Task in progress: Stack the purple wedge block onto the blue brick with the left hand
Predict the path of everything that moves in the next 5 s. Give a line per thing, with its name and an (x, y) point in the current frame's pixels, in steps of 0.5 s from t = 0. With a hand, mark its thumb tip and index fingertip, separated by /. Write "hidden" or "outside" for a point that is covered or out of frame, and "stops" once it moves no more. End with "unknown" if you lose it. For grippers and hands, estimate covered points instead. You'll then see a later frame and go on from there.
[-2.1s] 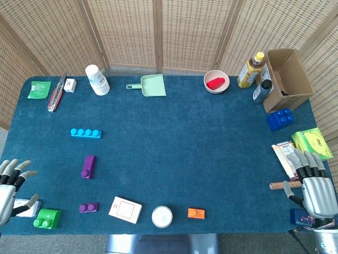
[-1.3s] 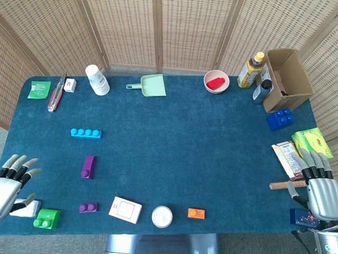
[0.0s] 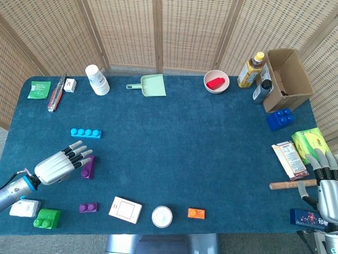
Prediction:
purple wedge block: (89, 167) (90, 167) (91, 166) (89, 165) (82, 164) (68, 160) (64, 151) (67, 142) (73, 135) (79, 132) (84, 131)
left robot hand: (69, 176)/(91, 159) (81, 174)/(102, 161) (85, 174)/(102, 163) (83, 173)/(97, 162) (77, 170)/(88, 159) (64, 166)/(72, 154) (61, 158)/(66, 146) (66, 148)/(69, 136) (72, 141)/(74, 129) (79, 138)/(81, 126) (84, 137)/(86, 126)
right robot hand: (300, 182)/(306, 155) (306, 183)/(313, 155) (310, 184)/(319, 157) (312, 184)/(321, 157) (307, 183)/(314, 156) (297, 180)/(303, 154) (295, 179)/(300, 153) (296, 179)/(302, 153) (296, 180)/(302, 154) (299, 181)/(305, 155) (302, 182)/(308, 156)

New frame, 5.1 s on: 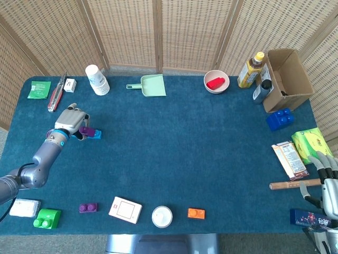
left robot hand: (86, 137)/(87, 126) (88, 137)/(90, 125) (89, 137)/(91, 125) (90, 137)/(91, 125) (91, 137)/(92, 125) (91, 137)/(91, 126) (91, 137)/(92, 126) (91, 135)/(92, 124) (92, 137)/(93, 124) (90, 136)/(93, 119) (91, 136)/(92, 125)
right robot hand: (302, 183)/(309, 157) (305, 184)/(313, 158) (307, 185)/(315, 159) (308, 185)/(316, 160) stops

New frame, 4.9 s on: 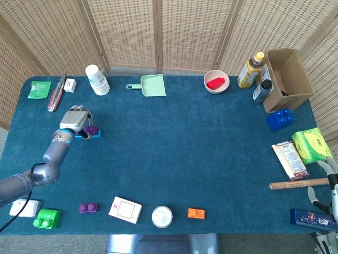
left robot hand: (90, 136)/(92, 125) (92, 136)/(93, 125) (93, 136)/(94, 126) (93, 137)/(94, 122) (91, 137)/(95, 108) (91, 138)/(93, 108) (94, 137)/(91, 109) (93, 129)/(90, 110) (92, 119)/(93, 108) (97, 115)/(101, 109) (100, 114)/(104, 110)
right robot hand: (310, 187)/(318, 161) (310, 187)/(319, 161) (311, 187)/(319, 161) (311, 188)/(319, 161) (309, 187)/(317, 161) (305, 186)/(313, 160) (303, 186)/(311, 160) (304, 185)/(312, 160) (307, 185)/(316, 159) (309, 185)/(318, 159) (310, 185)/(320, 158)

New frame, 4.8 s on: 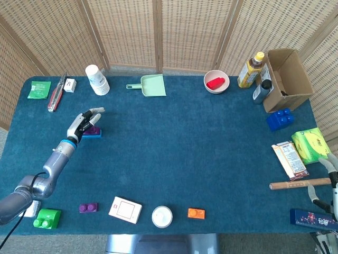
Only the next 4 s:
left robot hand: (100, 115)/(104, 110) (100, 114)/(104, 110) (101, 115)/(104, 111) (101, 115)/(104, 110) (99, 112)/(104, 106) (92, 117)/(97, 109) (70, 133)/(72, 122) (37, 165)/(35, 149) (22, 189)/(16, 171)
right robot hand: (310, 185)/(320, 158) (310, 185)/(320, 158) (310, 184)/(320, 157) (310, 184)/(321, 157) (309, 184)/(320, 157) (306, 181)/(315, 154) (300, 178)/(305, 150) (292, 178)/(294, 151) (290, 181)/(292, 153)

